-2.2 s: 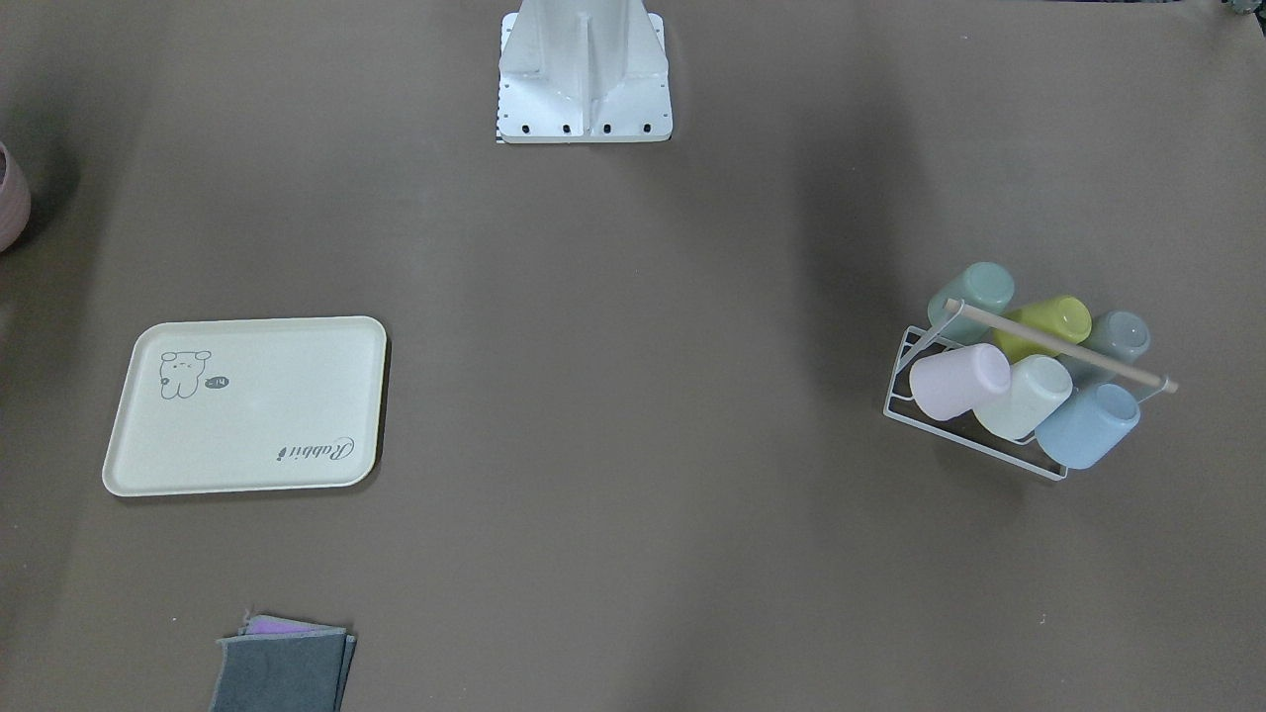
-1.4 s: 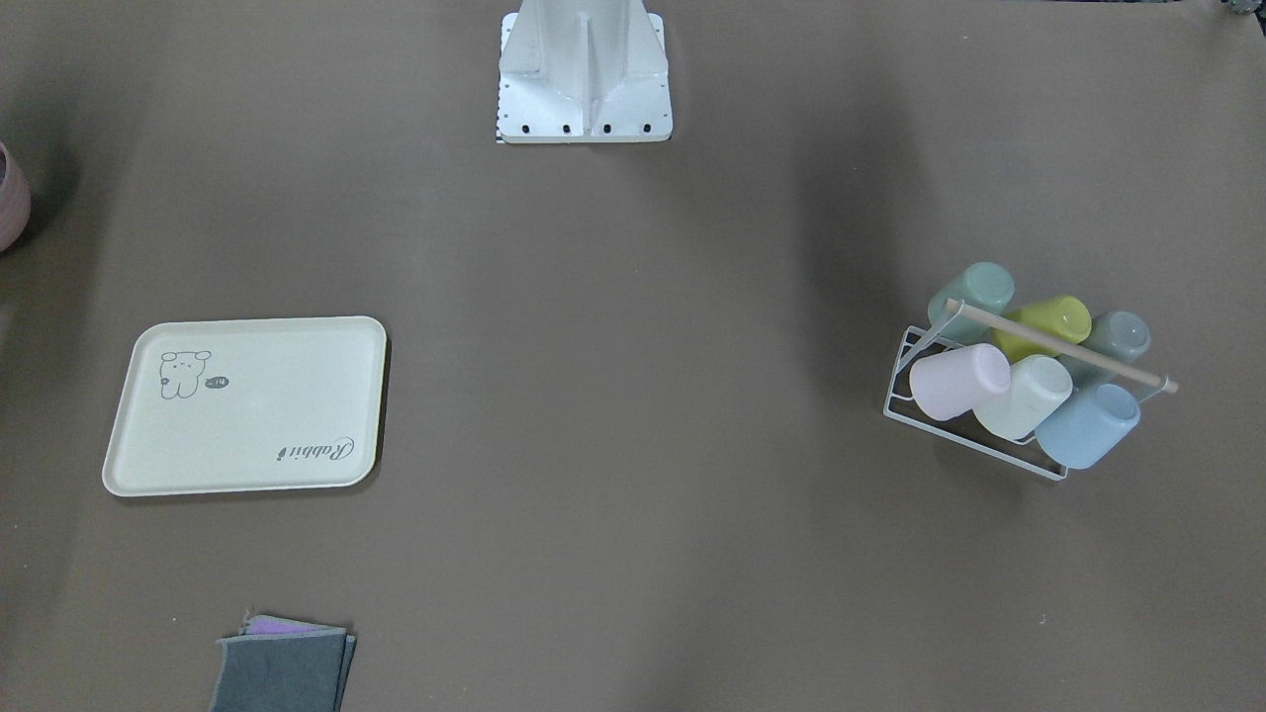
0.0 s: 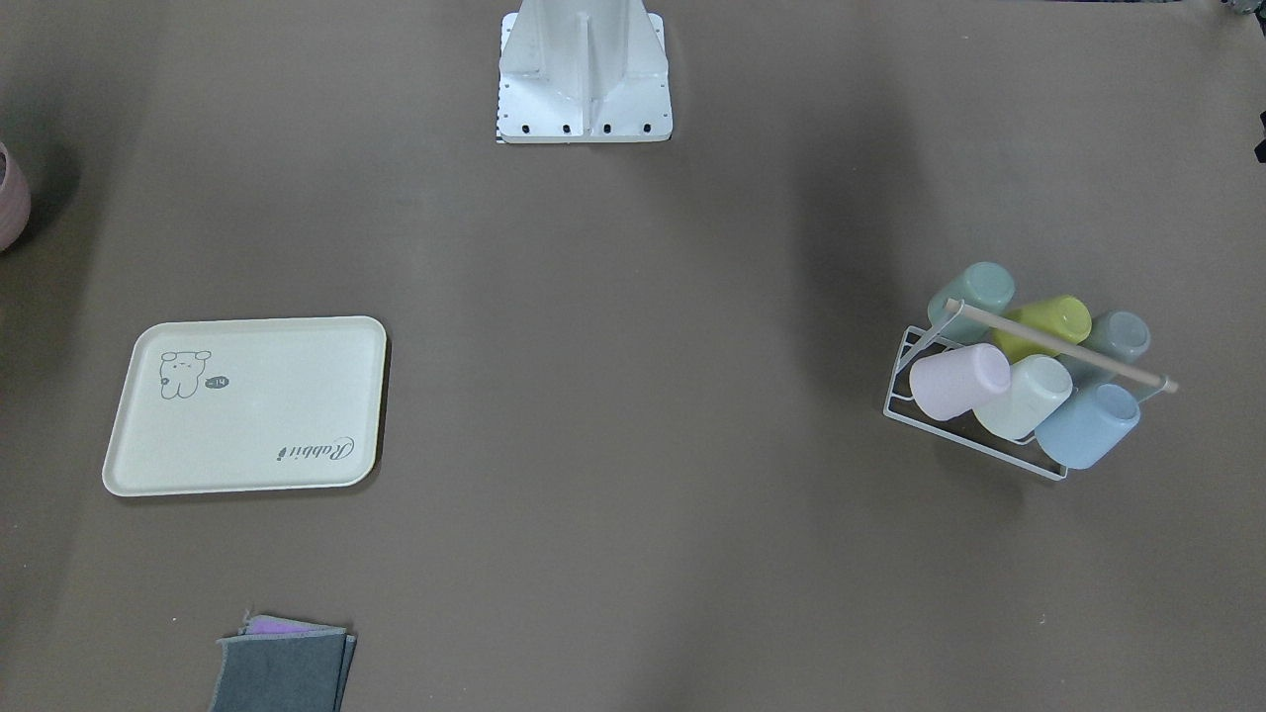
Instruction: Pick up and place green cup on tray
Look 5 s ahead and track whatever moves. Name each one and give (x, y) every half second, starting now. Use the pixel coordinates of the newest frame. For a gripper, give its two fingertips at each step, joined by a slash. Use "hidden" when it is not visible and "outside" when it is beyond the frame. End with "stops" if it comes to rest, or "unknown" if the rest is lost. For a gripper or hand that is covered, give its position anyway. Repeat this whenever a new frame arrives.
robot's left gripper: outside/(1261, 157) outside/(1253, 159) outside/(1264, 160) outside outside outside/(1214, 213) (1247, 240)/(1173, 219) (1173, 245)/(1127, 222) (1076, 241)/(1075, 214) (1017, 262)/(1048, 229) (962, 282)/(1004, 247)
robot's right gripper: outside outside outside outside outside outside outside (75, 359)/(1, 356) (127, 403)/(57, 400) (150, 404)/(84, 403) (165, 400)/(114, 400)

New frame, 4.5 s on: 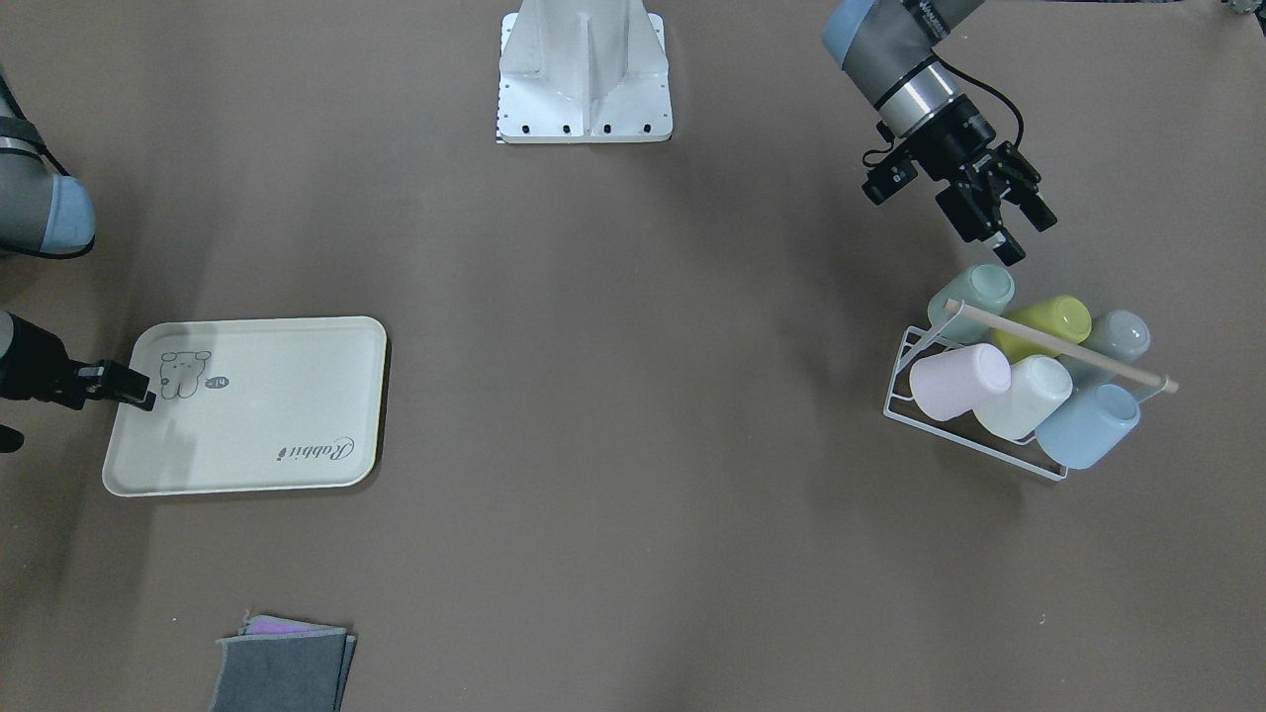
white rabbit tray: (245, 405) (245, 405) (245, 405) (245, 406) (243, 415) (306, 409) (372, 403) (437, 397) (492, 387) (548, 376) (593, 368)
robot's left gripper: (1019, 260)/(1049, 228) (964, 282)/(1006, 246) (938, 283)/(986, 248) (947, 291)/(997, 256) (959, 299)/(1007, 266) (967, 305)/(1014, 274) (962, 309)/(1009, 277) (959, 313)/(1004, 282) (959, 316)/(1005, 284) (958, 317)/(1005, 286) (962, 318)/(999, 293)
robot's right gripper: (149, 404)/(82, 403) (166, 400)/(114, 400) (141, 400)/(117, 400) (138, 400)/(121, 399) (130, 403)/(125, 403) (101, 408)/(97, 408) (150, 417)/(146, 418) (291, 400)/(288, 401) (406, 389)/(402, 390) (465, 368)/(461, 368) (477, 360)/(473, 361)

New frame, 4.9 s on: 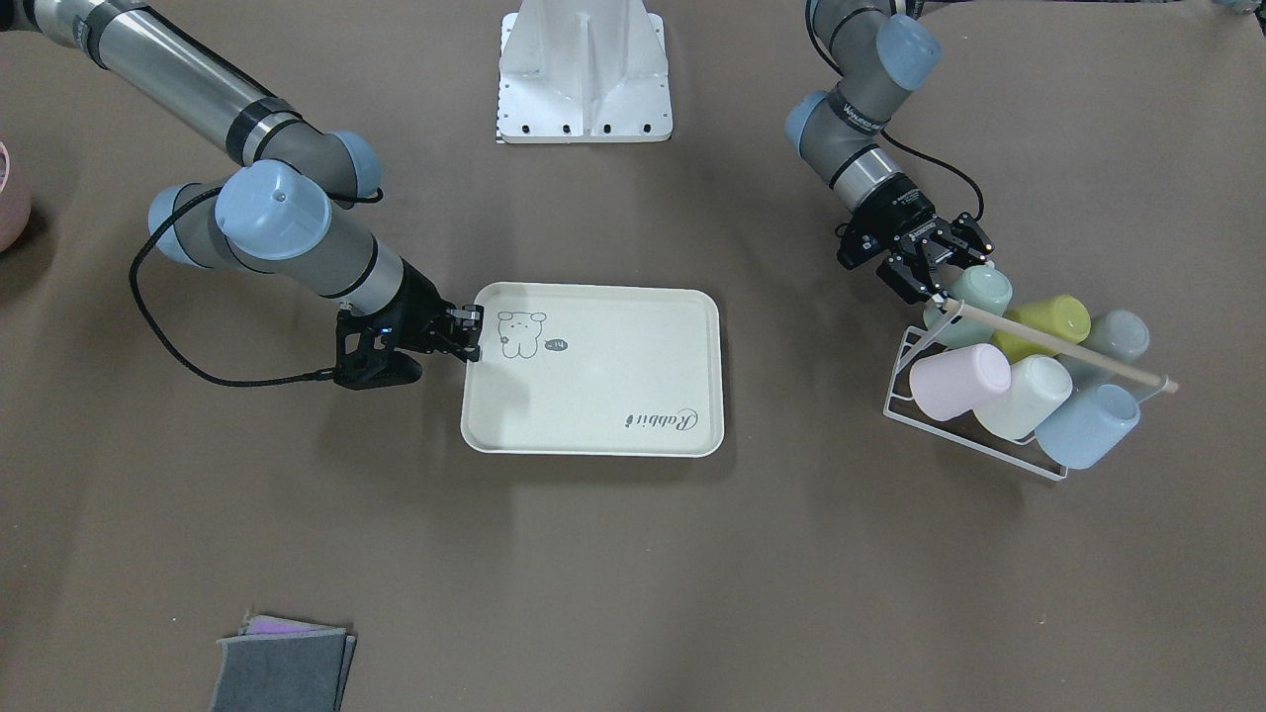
green cup: (969, 307) (978, 288) (988, 270) (1006, 247) (1037, 218) (1012, 205) (896, 219) (785, 284) (675, 354) (627, 377) (618, 371)
robot's left gripper: (959, 318)/(1001, 290) (963, 313)/(999, 289) (975, 289)/(1011, 266) (1013, 253)/(1047, 228) (1069, 215)/(1087, 191) (1030, 203)/(1001, 192) (922, 218)/(865, 214) (778, 295)/(723, 285) (672, 368)/(617, 356) (645, 386)/(590, 379) (641, 370)/(588, 368)
robot's right gripper: (477, 360)/(473, 361) (478, 358)/(474, 358) (473, 356)/(469, 357) (481, 356)/(453, 359) (459, 366)/(394, 370) (340, 308)/(269, 311) (183, 274)/(99, 287) (27, 265)/outside outside outside outside

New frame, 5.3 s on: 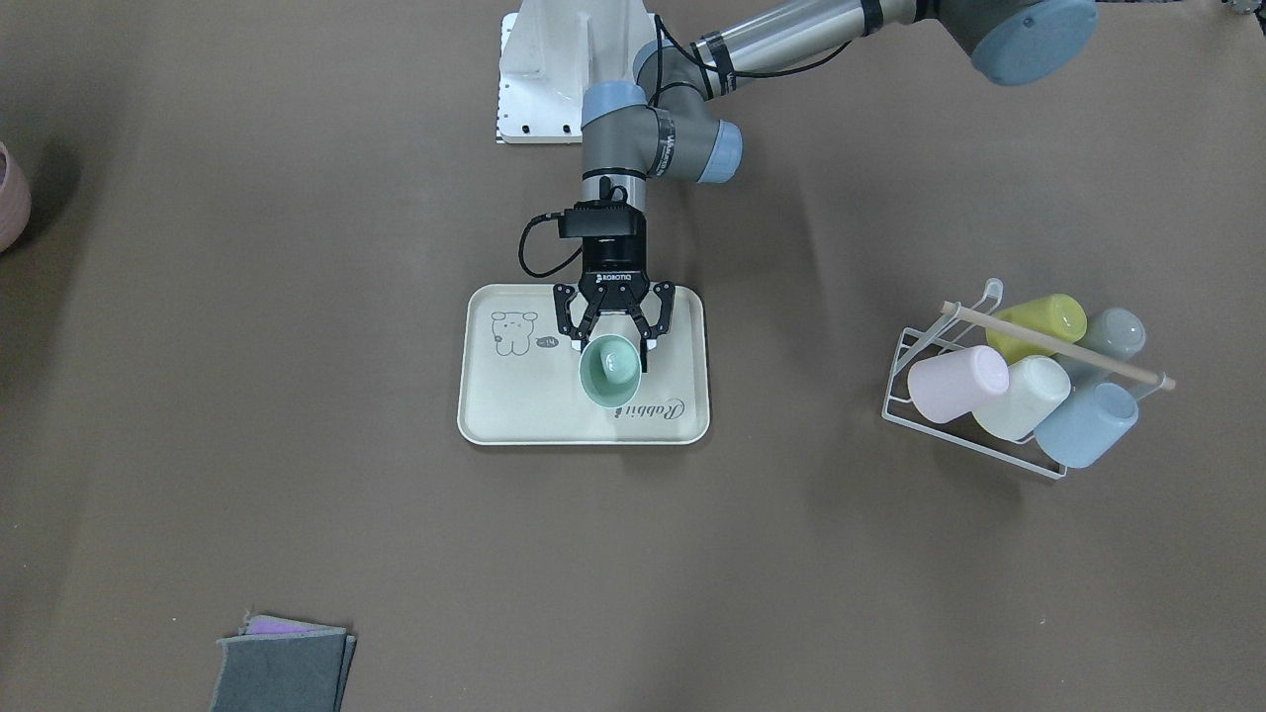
green cup: (611, 368) (617, 369) (623, 370) (618, 365) (608, 358) (602, 347) (597, 336) stops
robot's left gripper: (641, 372)/(589, 372) (645, 380)/(593, 384) (652, 377)/(600, 384) (651, 376)/(599, 383) (636, 365)/(586, 370) (627, 356)/(577, 360) (621, 347)/(573, 351) (630, 339)/(562, 343) (637, 332)/(567, 335) (644, 332)/(569, 332) (685, 330)/(601, 319)

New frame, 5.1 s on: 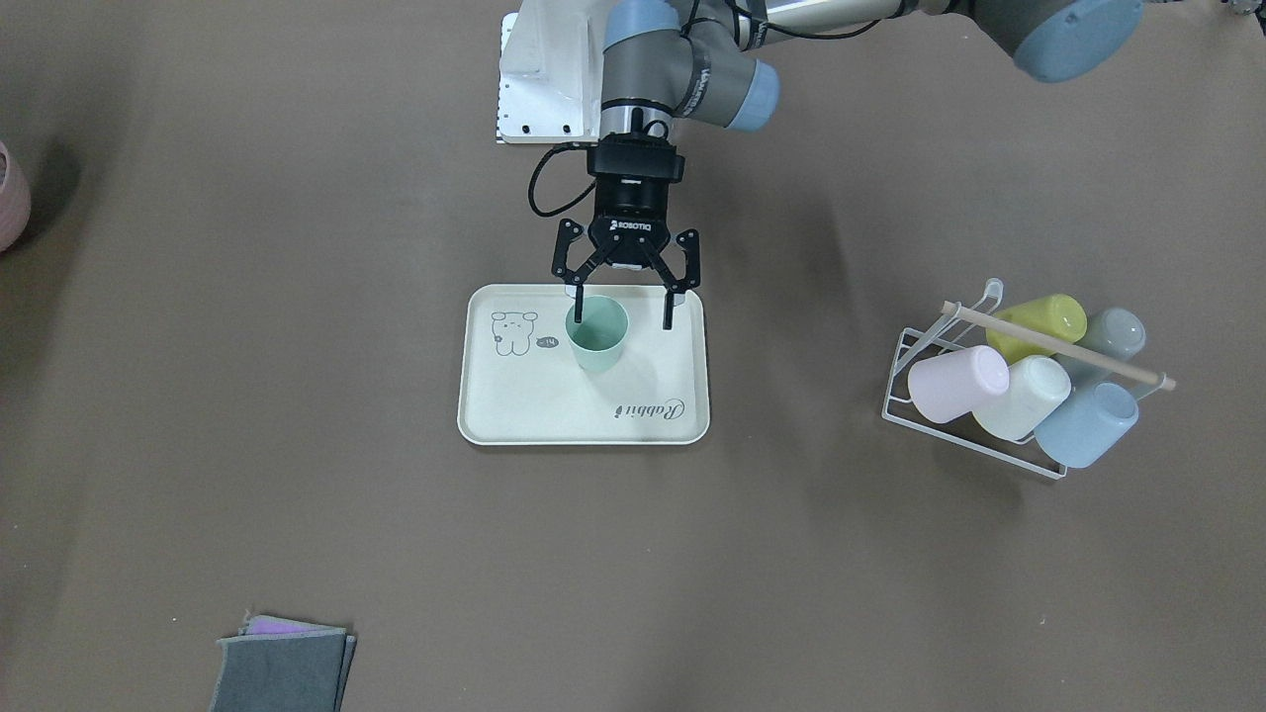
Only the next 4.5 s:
robot's left gripper: (694, 332)/(608, 318) (811, 354)/(721, 328) (1066, 365)/(966, 351) outside/(1189, 286) outside outside outside outside stops

